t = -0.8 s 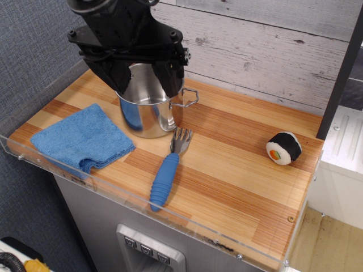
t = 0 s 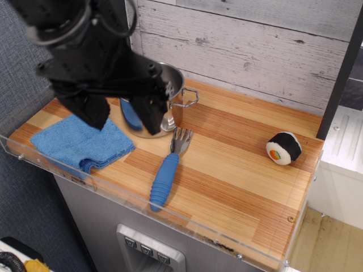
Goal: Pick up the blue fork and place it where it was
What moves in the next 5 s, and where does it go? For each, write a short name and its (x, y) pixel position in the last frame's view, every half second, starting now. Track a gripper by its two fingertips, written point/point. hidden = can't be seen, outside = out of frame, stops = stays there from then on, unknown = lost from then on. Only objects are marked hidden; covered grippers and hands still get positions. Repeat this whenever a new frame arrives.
fork with blue handle: (170, 169) (170, 169) (170, 169) (170, 169) (163, 167) (157, 164) (168, 167) (194, 173) (200, 162) (193, 138) (181, 136)
small steel pot: (151, 100) (151, 100) (151, 100) (151, 100) (143, 96) (136, 93) stops
black robot gripper: (99, 128)/(154, 133) (107, 154)/(160, 160) (122, 164)/(171, 169) (130, 183)/(175, 188) (136, 184)/(169, 188) (141, 179)/(164, 183) (150, 182)/(174, 187) (176, 190)/(200, 197) (181, 181)/(209, 188) (173, 160)/(204, 165) (161, 157)/(191, 162)

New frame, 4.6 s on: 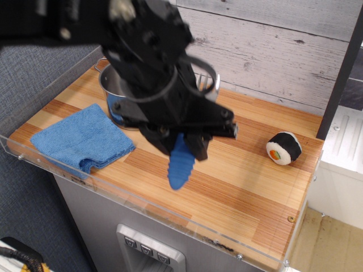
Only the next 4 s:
fork with blue handle: (191, 132) (178, 137) (166, 142) (153, 146) (159, 164) (162, 171) (164, 175) stops
black robot gripper: (170, 154)/(202, 159) (158, 158)/(188, 163) (147, 162)/(175, 166) (135, 166)/(161, 169) (140, 182)/(167, 185) (141, 190)/(173, 193) (141, 195)/(179, 200) (135, 180)/(181, 184) (129, 152)/(178, 154)

